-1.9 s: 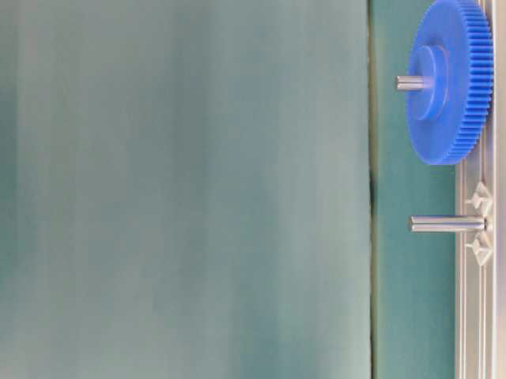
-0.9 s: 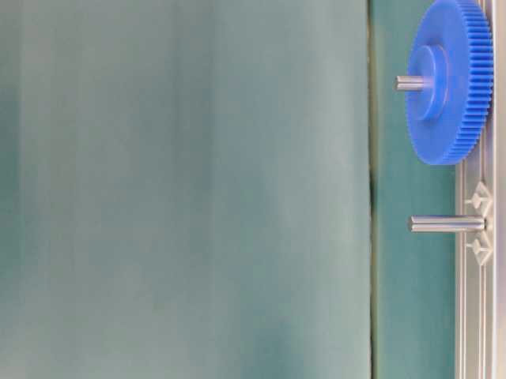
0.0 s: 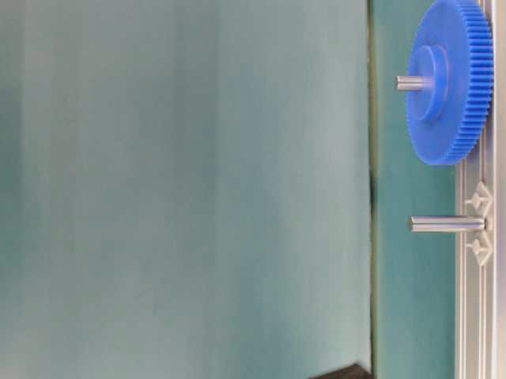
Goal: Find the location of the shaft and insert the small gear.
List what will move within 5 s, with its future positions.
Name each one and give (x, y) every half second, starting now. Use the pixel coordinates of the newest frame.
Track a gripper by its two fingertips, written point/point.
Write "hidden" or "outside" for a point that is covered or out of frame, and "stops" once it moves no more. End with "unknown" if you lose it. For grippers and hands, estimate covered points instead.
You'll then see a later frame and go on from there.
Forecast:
robot's left gripper: (337, 377)/outside (391, 327)/(393, 329) (462, 297)/(465, 299) (504, 285)/outside outside outside outside (504, 264)/outside outside outside outside

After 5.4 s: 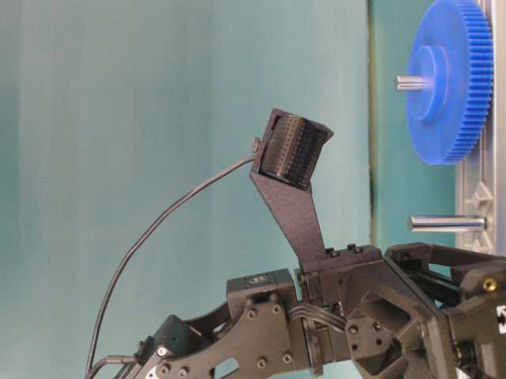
small blue gear: hidden hidden hidden hidden hidden (426, 278) (353, 241) (333, 234) (336, 226) (347, 219) (375, 215)
robot's left gripper: outside outside outside outside (455, 280)/(503, 303) (370, 259)/(398, 277) (310, 225)/(326, 237) (293, 220)/(306, 231) (293, 214)/(306, 224) (304, 206)/(319, 215) (331, 203)/(350, 211)

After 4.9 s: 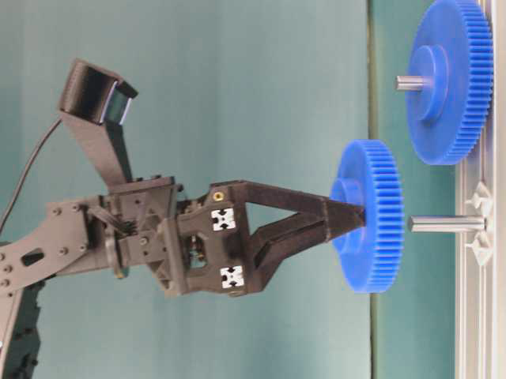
small blue gear: (369, 216) (396, 219) (410, 226) (409, 225) (407, 225) (408, 225) (410, 224) (432, 224) (465, 224) stops
robot's left gripper: (324, 203)/(343, 211) (355, 205)/(379, 212) (369, 211)/(395, 218) (367, 223)/(391, 229) (365, 219)/(389, 225) (370, 211)/(395, 218) (369, 211)/(393, 217) (368, 210)/(392, 216) (352, 198)/(382, 203) (352, 203)/(382, 208) (347, 201)/(376, 206)

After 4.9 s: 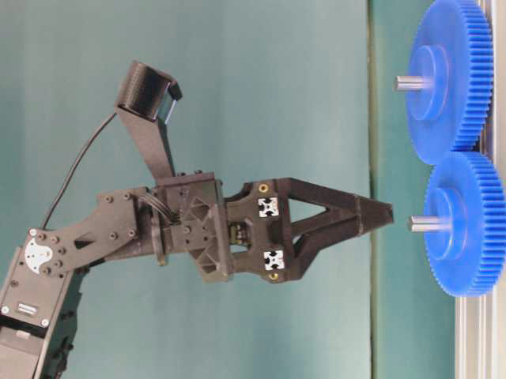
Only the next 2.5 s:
robot's left gripper: (349, 202)/(379, 207) (331, 199)/(357, 203) (299, 211)/(318, 216) (277, 211)/(291, 217) (262, 200)/(272, 205) (264, 202)/(275, 208)

